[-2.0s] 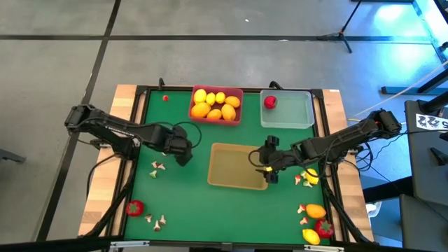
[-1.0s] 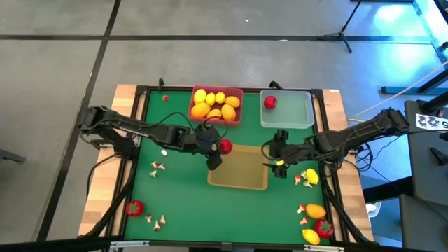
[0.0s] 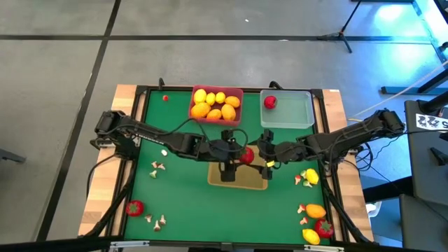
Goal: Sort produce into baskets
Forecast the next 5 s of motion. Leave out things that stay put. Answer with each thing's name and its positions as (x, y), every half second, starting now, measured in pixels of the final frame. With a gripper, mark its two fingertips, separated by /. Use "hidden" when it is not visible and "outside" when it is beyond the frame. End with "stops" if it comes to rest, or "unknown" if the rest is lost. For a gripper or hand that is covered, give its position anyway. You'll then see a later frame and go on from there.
red tomato: (246, 155) (239, 160) (234, 163) (234, 163) (233, 164) (233, 163) (234, 161) (234, 160) (240, 160) (243, 161) (244, 161)
robot's left gripper: (246, 149)/(246, 162) (243, 150)/(243, 163) (233, 153)/(235, 164) (233, 156)/(235, 166) (233, 155)/(236, 166) (231, 154)/(236, 170) (229, 158)/(235, 172) (231, 158)/(234, 169) (241, 154)/(243, 167) (244, 154)/(246, 168) (245, 155)/(247, 169)
robot's right gripper: (247, 165)/(248, 146) (249, 162)/(250, 147) (253, 164)/(255, 149) (255, 164)/(257, 149) (255, 164)/(257, 149) (256, 164)/(258, 149) (256, 164)/(258, 149) (256, 164)/(257, 150) (248, 168)/(248, 153) (246, 170)/(245, 154) (244, 172)/(243, 154)

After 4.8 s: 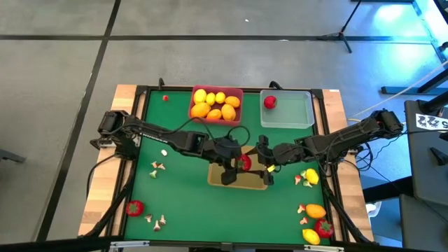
red tomato: (244, 162) (246, 160) (249, 154) (258, 136) (268, 119) (272, 112) (272, 114) stops
robot's left gripper: (245, 155)/(246, 169) (248, 153)/(249, 167) (247, 150)/(249, 165) (242, 141)/(245, 157) (230, 131)/(233, 146) (225, 122)/(229, 137) (225, 122)/(228, 136) (225, 122)/(228, 136) (222, 135)/(226, 149) (221, 151)/(224, 165) (196, 165)/(201, 179)
robot's right gripper: (245, 172)/(244, 156) (243, 171)/(242, 153) (243, 167)/(243, 152) (249, 158)/(251, 143) (260, 127)/(266, 115) (268, 114)/(275, 106) (266, 119)/(273, 111) (265, 121)/(274, 110) (261, 124)/(269, 111) (256, 140)/(261, 125) (256, 150)/(259, 133)

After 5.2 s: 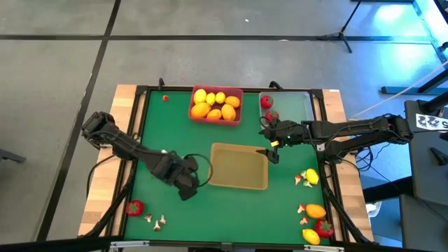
red tomato: (134, 208) (134, 208) (134, 208) hidden hidden hidden hidden hidden hidden hidden (215, 148)
robot's left gripper: (182, 169)/(189, 183) (173, 179)/(180, 193) (166, 184)/(176, 200) (151, 205)/(165, 219) (131, 203)/(146, 215) (129, 199)/(142, 211) (131, 205)/(138, 212) (136, 202)/(143, 210) (162, 188)/(168, 197) (183, 164)/(187, 174) (211, 143)/(215, 153)

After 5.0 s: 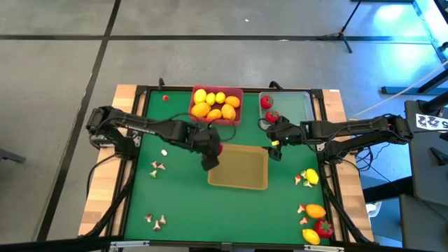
red tomato: (272, 117) (272, 117) (272, 117) (272, 117) (272, 117) (272, 117) (275, 119) (279, 120) stops
red tomato: (215, 148) (234, 127) (245, 111) (259, 105) (268, 105) (269, 106) (271, 107) (269, 111) stops
robot's left gripper: (211, 143)/(215, 153) (229, 122)/(233, 131) (243, 104)/(247, 111) (260, 99)/(264, 106) (264, 103)/(268, 111) (265, 102)/(269, 111) (264, 101)/(270, 113) (258, 102)/(261, 115) (248, 114)/(251, 129) (224, 120)/(228, 135) (213, 133)/(215, 148)
robot's right gripper: (262, 147)/(267, 131) (267, 145)/(272, 128) (275, 134)/(284, 117) (278, 134)/(286, 118) stops

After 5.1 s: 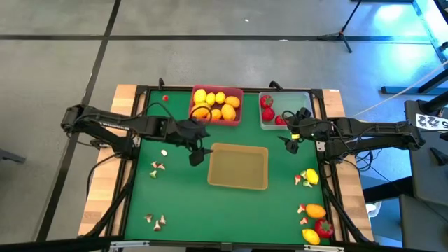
brown-capped mushroom: (160, 166) (160, 166) (160, 166) hidden hidden hidden hidden hidden (191, 165) (203, 161) (218, 155)
robot's left gripper: (210, 136)/(213, 151) (188, 144)/(195, 157) (172, 151)/(181, 162) (164, 159)/(174, 169) (157, 162)/(167, 172) (155, 162)/(165, 171) (156, 163)/(163, 169) (162, 165)/(164, 167) (184, 167)/(184, 168) (212, 155)/(212, 157) (218, 148)/(220, 152)

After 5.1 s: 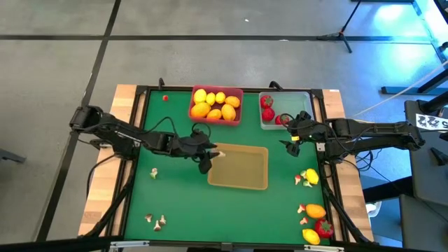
brown-capped mushroom: (221, 154) (243, 169) stops
robot's left gripper: (218, 147)/(220, 154) (193, 148)/(197, 157) (163, 150)/(172, 155) (162, 152)/(168, 156) (169, 153)/(170, 154) (207, 155)/(207, 156) (221, 153)/(222, 157) (212, 154)/(214, 165) (165, 166)/(173, 173) (154, 168)/(162, 175) (152, 166)/(160, 174)

